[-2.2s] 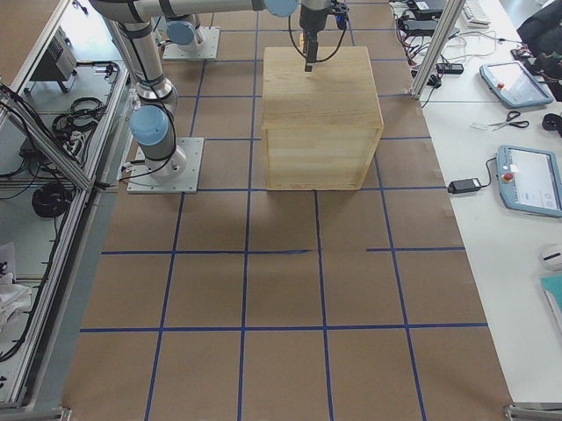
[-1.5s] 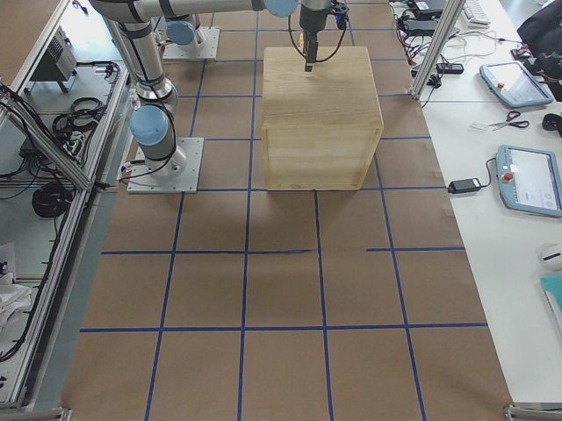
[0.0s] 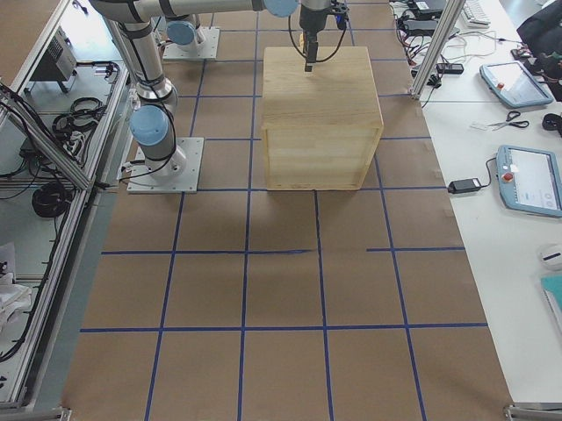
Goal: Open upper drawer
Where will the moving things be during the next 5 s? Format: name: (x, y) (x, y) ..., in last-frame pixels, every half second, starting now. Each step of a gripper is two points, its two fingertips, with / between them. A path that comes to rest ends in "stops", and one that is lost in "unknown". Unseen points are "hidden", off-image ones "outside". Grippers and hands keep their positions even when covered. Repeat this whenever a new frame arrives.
robot's left gripper: outside outside outside (324, 10)/(326, 15) (323, 25)/(324, 32) (323, 40)/(322, 45) (320, 48)/(318, 53) (317, 52)/(314, 57) (316, 56)/(313, 62) stops

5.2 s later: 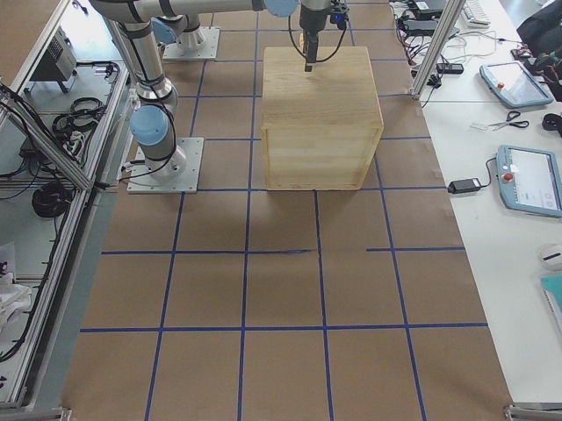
wooden drawer: hidden hidden hidden hidden hidden hidden (316, 77) (316, 74) (315, 71) (315, 68) (315, 65)
robot's left gripper: (317, 59)/(314, 66) (317, 59)/(314, 65) (318, 57)/(315, 64) (318, 54)/(315, 62) (319, 53)/(316, 61) (320, 51)/(317, 59) (320, 48)/(318, 56) (321, 45)/(319, 54) (323, 42)/(320, 51) (324, 39)/(322, 47) (324, 36)/(321, 45)

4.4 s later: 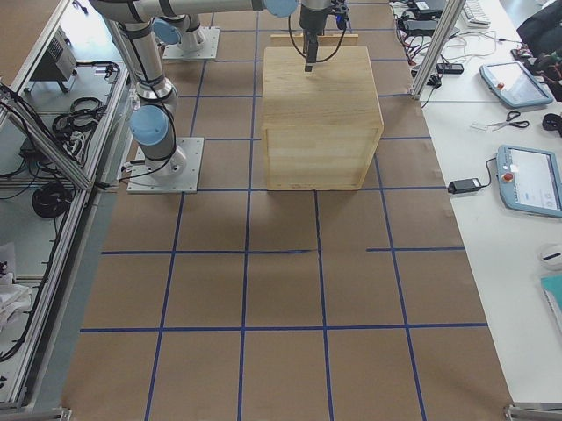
wooden drawer: (315, 68) (315, 66) (315, 63) (315, 60) (315, 57) stops
robot's left gripper: (324, 40)/(321, 48) (324, 36)/(321, 45) (324, 33)/(321, 43) (324, 31)/(320, 40) (324, 29)/(320, 39) (325, 24)/(320, 34) (325, 22)/(319, 32) (321, 8)/(315, 18) outside outside outside

